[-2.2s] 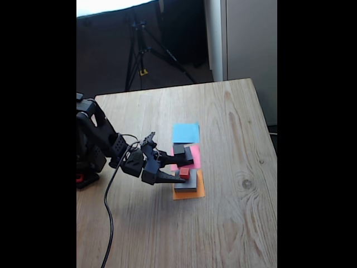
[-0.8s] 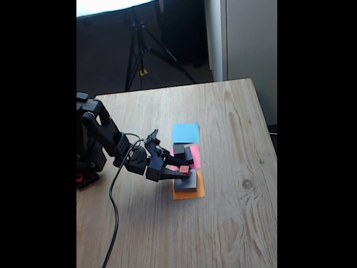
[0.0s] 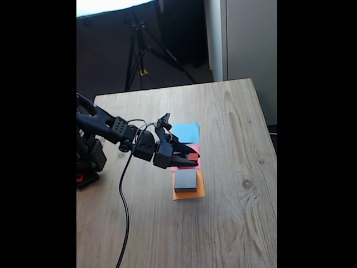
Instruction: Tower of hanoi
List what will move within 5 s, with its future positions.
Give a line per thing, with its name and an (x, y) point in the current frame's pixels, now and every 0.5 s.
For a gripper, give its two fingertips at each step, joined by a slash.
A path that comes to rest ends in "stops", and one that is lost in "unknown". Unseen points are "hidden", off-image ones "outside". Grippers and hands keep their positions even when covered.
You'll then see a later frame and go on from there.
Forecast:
small red cube: (193, 158) (181, 147) (170, 136) (162, 128) (167, 134) (172, 141) (175, 144) (176, 145) stops
black robot gripper: (199, 164)/(200, 156) (187, 153)/(188, 145) (175, 142)/(175, 134) (166, 135)/(167, 126) (172, 140)/(172, 132) (177, 146)/(177, 137) (180, 148)/(178, 140) (181, 149)/(179, 140) (181, 149)/(180, 140) (182, 149)/(181, 140) (179, 147)/(179, 138)

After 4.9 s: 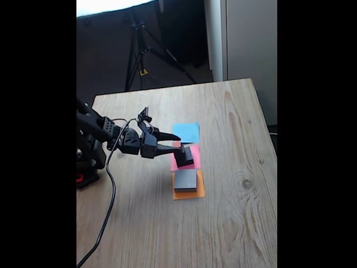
black robot gripper: (182, 149)/(181, 140) (169, 138)/(169, 132) (152, 129)/(152, 125) (125, 133)/(126, 129) (117, 144)/(123, 135) (134, 167)/(148, 146) (155, 176)/(164, 151) (175, 185)/(180, 156) (177, 190)/(182, 160) (178, 194)/(184, 164) (180, 195)/(185, 163)

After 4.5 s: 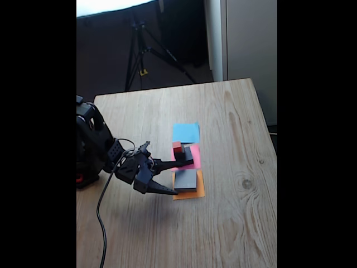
black robot gripper: (178, 194)/(184, 164) (180, 195)/(185, 163) (181, 196)/(185, 162) (182, 197)/(186, 163) (183, 196)/(186, 163) (184, 195)/(187, 163) (183, 195)/(188, 166) (183, 195)/(187, 171) (183, 195)/(187, 173) (184, 192)/(188, 169) (185, 186)/(188, 163)

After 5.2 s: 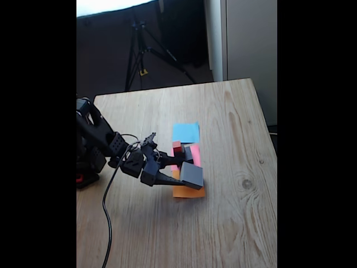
large gray square block: (192, 176) (202, 166) (187, 138) (172, 110) (162, 92) (174, 113) (182, 119) (185, 126) (184, 130) stops
black robot gripper: (185, 184)/(188, 160) (196, 174)/(201, 152) (184, 144)/(185, 127) (173, 115)/(170, 102) (166, 96)/(160, 86) (178, 117)/(171, 107) (186, 124)/(178, 112) (187, 132)/(178, 120) (186, 136)/(173, 121) (188, 129)/(174, 115) (187, 116)/(183, 111)

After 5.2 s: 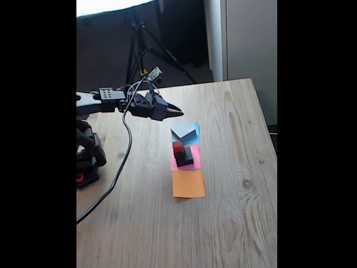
black robot gripper: (184, 114)/(182, 111) (160, 102)/(158, 99) (152, 107)/(151, 102) (163, 126)/(161, 114) (175, 145)/(171, 127) (177, 147)/(175, 131) (180, 150)/(177, 135) (182, 151)/(180, 137) (182, 150)/(180, 137) stops

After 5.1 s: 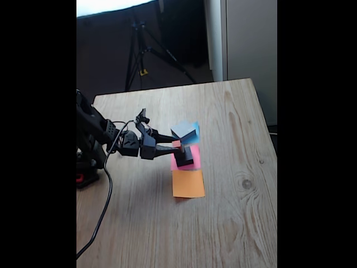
small red cube: (176, 146) (176, 146) (179, 133) (176, 117) (157, 99) (162, 108) (170, 114) (178, 120) (185, 125) stops
black robot gripper: (181, 149)/(180, 140) (181, 149)/(180, 141) (183, 137)/(181, 129) (180, 122)/(178, 115) (161, 104)/(159, 97) (166, 113)/(163, 106) (174, 118)/(171, 112) (183, 124)/(179, 117) (189, 128)/(185, 122) (189, 129)/(182, 120) (188, 123)/(179, 112)

